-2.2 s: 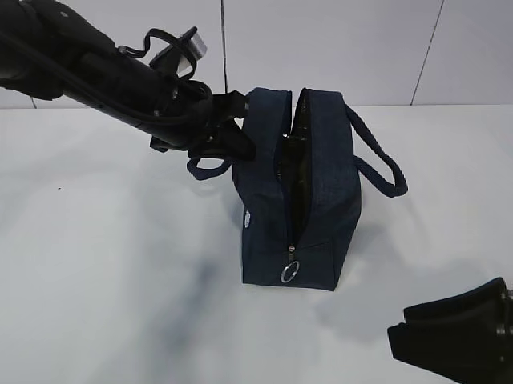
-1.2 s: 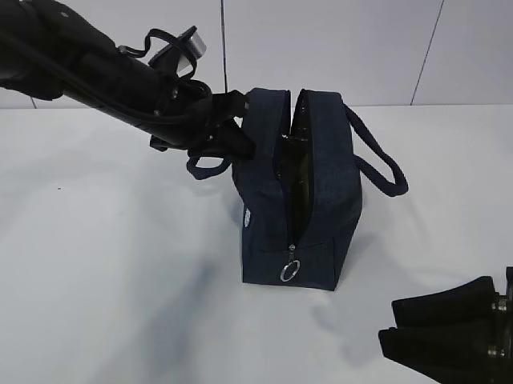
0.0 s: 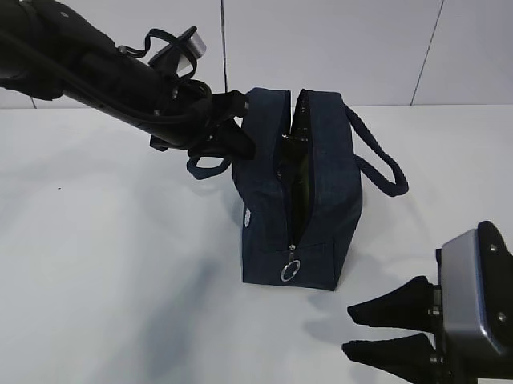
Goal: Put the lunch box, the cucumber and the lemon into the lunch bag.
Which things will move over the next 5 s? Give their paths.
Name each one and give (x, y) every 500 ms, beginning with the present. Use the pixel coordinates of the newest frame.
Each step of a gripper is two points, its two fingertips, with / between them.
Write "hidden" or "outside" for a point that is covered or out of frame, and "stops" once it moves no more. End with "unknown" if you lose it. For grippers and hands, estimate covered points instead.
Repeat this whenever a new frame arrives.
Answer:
robot's right gripper: (348, 355)/(351, 321) (312, 316)/(317, 283) (298, 307)/(304, 268) (296, 315)/(301, 276) (291, 300)/(297, 265) (280, 289)/(287, 256) (274, 291)/(281, 259) (271, 285)/(277, 258) (270, 275)/(278, 251) (269, 266)/(278, 245) (272, 264)/(279, 247)

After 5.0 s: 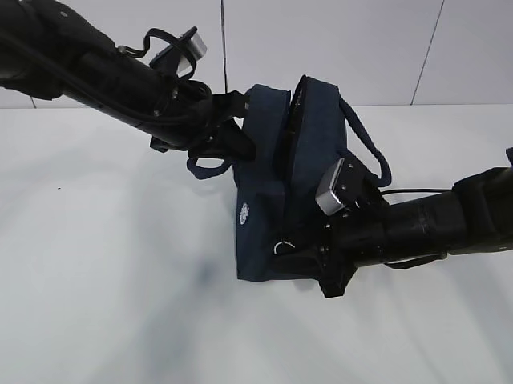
robot's right gripper: (272, 264)/(279, 247) (270, 270)/(277, 254) (271, 268)/(276, 256) (271, 267)/(276, 256) (271, 268)/(276, 256) (272, 268)/(276, 256) (273, 264)/(275, 259) (275, 262)/(275, 262) (275, 262)/(275, 262) (281, 254)/(281, 254) (282, 264)/(282, 264)

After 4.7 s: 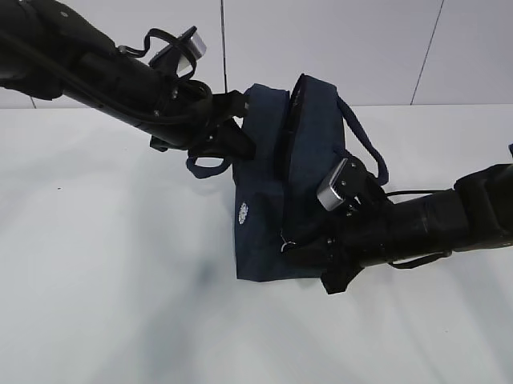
robot's left gripper: (264, 157)/(265, 157) (264, 155)/(264, 155) (263, 154)/(264, 154) (263, 154)/(264, 154) (262, 152)/(263, 152) (257, 153)/(267, 150) (256, 154)/(269, 149) (247, 143)/(275, 139) (226, 137)/(253, 140) (239, 184)/(262, 195) (261, 200)/(285, 214)
robot's right gripper: (282, 258)/(282, 258) (283, 258)/(283, 258) (288, 251)/(288, 251) (290, 240)/(290, 240) (294, 235)/(294, 235) (297, 229)/(297, 229) (299, 224)/(299, 224) stops

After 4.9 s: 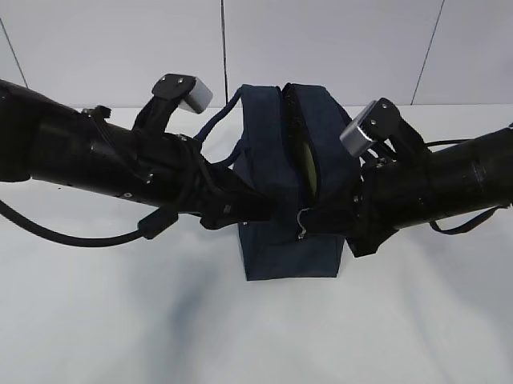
robot's left gripper: (260, 199)/(283, 214) (266, 201)/(285, 210) (277, 201)/(277, 201) stops
robot's right gripper: (301, 224)/(301, 224) (300, 225)/(300, 225) (300, 225)/(300, 225) (301, 216)/(302, 216) (303, 207)/(303, 207) (300, 188)/(300, 188) (296, 164)/(296, 164) (298, 137)/(298, 137) (305, 131)/(305, 131) (294, 136)/(294, 136) (285, 123)/(285, 123)

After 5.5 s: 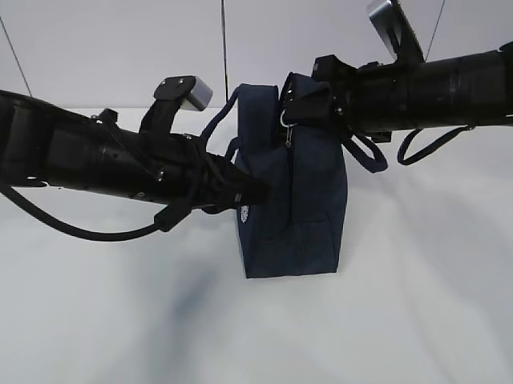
robot's left gripper: (278, 201)/(278, 201) (272, 207)/(280, 212) (266, 223)/(284, 242) (267, 239)/(285, 260) (273, 233)/(284, 244) (281, 239)/(281, 239) stops
robot's right gripper: (285, 111)/(285, 112) (284, 124)/(285, 124) (284, 127)/(284, 127) (282, 130)/(282, 130) (283, 131)/(283, 131) (285, 130)/(285, 130) (299, 117)/(299, 117) (297, 95)/(297, 95) (286, 74)/(286, 74) (293, 59)/(293, 59) (287, 61)/(287, 61)

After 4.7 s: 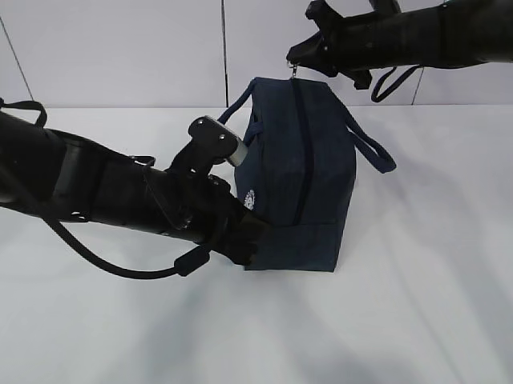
navy blue lunch bag: (295, 174) (295, 177) (295, 180) (284, 171) (260, 147) (250, 136) stops
robot's left gripper: (281, 236)/(281, 236) (276, 242)/(276, 242) (269, 244)/(269, 244) (236, 221)/(236, 221) (191, 160)/(191, 160) (191, 143)/(191, 143) (184, 142)/(184, 142) stops
robot's right gripper: (288, 57)/(288, 57) (287, 64)/(287, 64) (294, 85)/(294, 85) (305, 77)/(305, 77) (322, 85)/(322, 85) (323, 93)/(323, 93) (338, 85)/(338, 85) (336, 74)/(336, 74) (324, 89)/(324, 90) (320, 100)/(320, 100) (324, 114)/(324, 114)

